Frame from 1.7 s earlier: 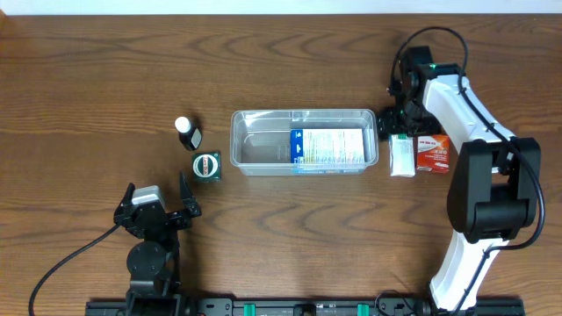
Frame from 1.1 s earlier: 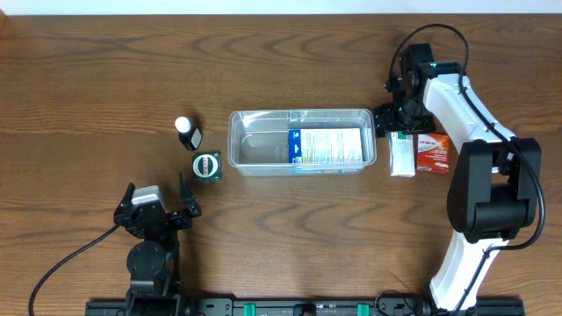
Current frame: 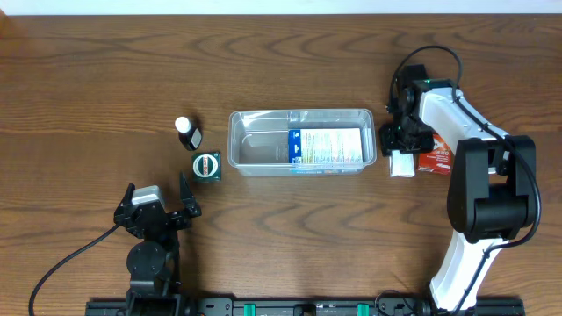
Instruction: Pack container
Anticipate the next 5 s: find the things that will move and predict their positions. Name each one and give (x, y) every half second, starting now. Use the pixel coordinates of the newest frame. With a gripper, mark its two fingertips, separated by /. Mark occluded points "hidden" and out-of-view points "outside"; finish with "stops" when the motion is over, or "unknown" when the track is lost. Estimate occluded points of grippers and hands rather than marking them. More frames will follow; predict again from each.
white and green box: (401, 153) (402, 149) (402, 146) (419, 94) (350, 89) (329, 112) (329, 137) stops
robot's right gripper: (386, 154)/(410, 153) (389, 150)/(406, 150) (393, 143)/(410, 143) (407, 93)/(425, 93) (339, 92)/(354, 84) (317, 114)/(334, 100) (326, 139)/(332, 117) (312, 141)/(321, 115) (310, 133)/(316, 129) (319, 145)/(319, 145) (319, 156)/(319, 156)

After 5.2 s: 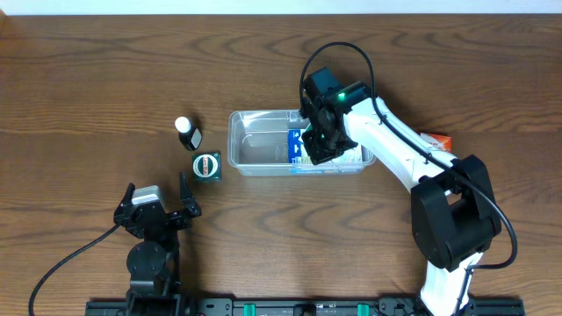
robot's right gripper: (319, 156)/(319, 156) (323, 153)/(323, 153) (321, 154)/(327, 150) (323, 154)/(329, 148) (328, 152)/(334, 145) (315, 125)/(329, 114) (419, 103)/(468, 112) (435, 138)/(476, 156) (418, 147)/(454, 157) (413, 151)/(447, 158) (421, 152)/(444, 158)

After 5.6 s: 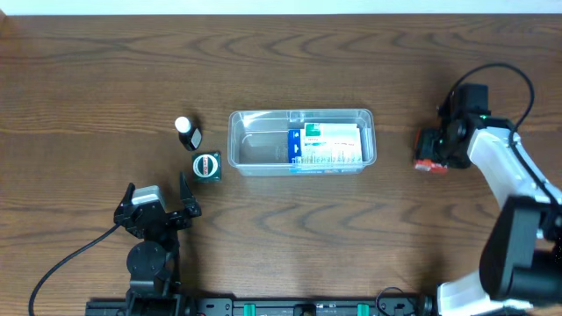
red box: (431, 152) (385, 121) (348, 131) (355, 130) (354, 133) (352, 142) (349, 145) (348, 145) hidden (348, 145) (348, 145)
robot's right gripper: (418, 147)/(442, 153) (372, 125)/(398, 124) (338, 132)/(361, 130) (344, 134)/(366, 135) (341, 133)/(369, 136) (339, 134)/(370, 136) (341, 135)/(365, 136) (349, 133)/(357, 132) (301, 138)/(319, 129) (353, 103)/(383, 100) (409, 101)/(454, 112)

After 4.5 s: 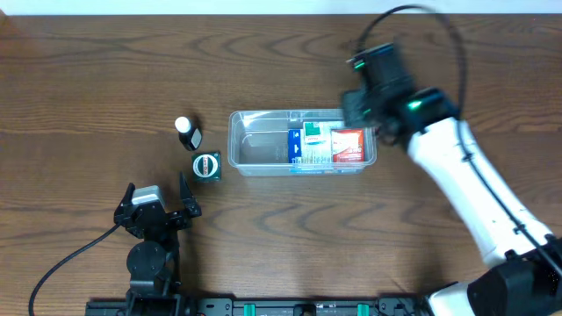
robot's left gripper: (133, 184)/(180, 175) (133, 184)/(180, 175) (132, 184)/(179, 174) (110, 180)/(164, 169) (127, 160)/(178, 156) (156, 156)/(200, 155) (172, 155)/(213, 154) (179, 169)/(219, 168) (182, 173)/(220, 171) stops
robot's right gripper: (353, 103)/(383, 100) (409, 101)/(454, 112) stops

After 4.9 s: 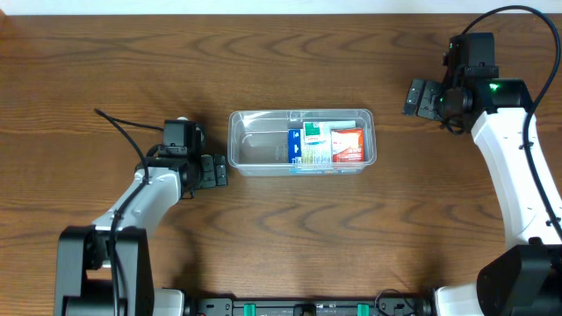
robot's left gripper: (182, 175)/(220, 173) (181, 169)/(219, 167) (185, 169)/(214, 167) (186, 173)/(212, 170) (177, 166)/(204, 162) (185, 169)/(211, 164) (211, 135)/(238, 134) (255, 129)/(281, 133) (283, 132)/(308, 138) (297, 141)/(321, 147) (295, 136)/(327, 144)

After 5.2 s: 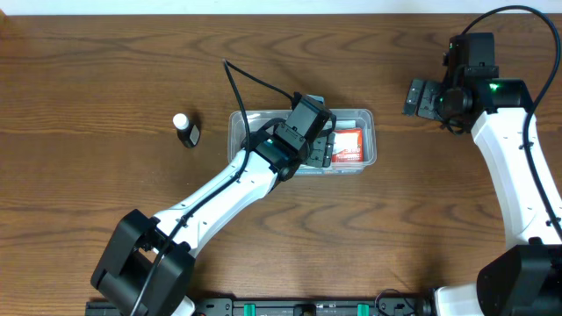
dark bottle with white cap: (186, 131) (186, 131) hidden (186, 131) (186, 132) (185, 133) (187, 128) (195, 118) hidden (256, 136) (261, 144)
robot's left gripper: (295, 136)/(327, 144) (255, 116)/(293, 123) (175, 109)/(216, 108) (153, 116)/(195, 113) (167, 122)/(195, 121) (176, 121)/(186, 121) (168, 113)/(178, 112) (214, 111)/(224, 112) (237, 119)/(247, 120) (249, 122)/(259, 123) (255, 128)/(264, 129)

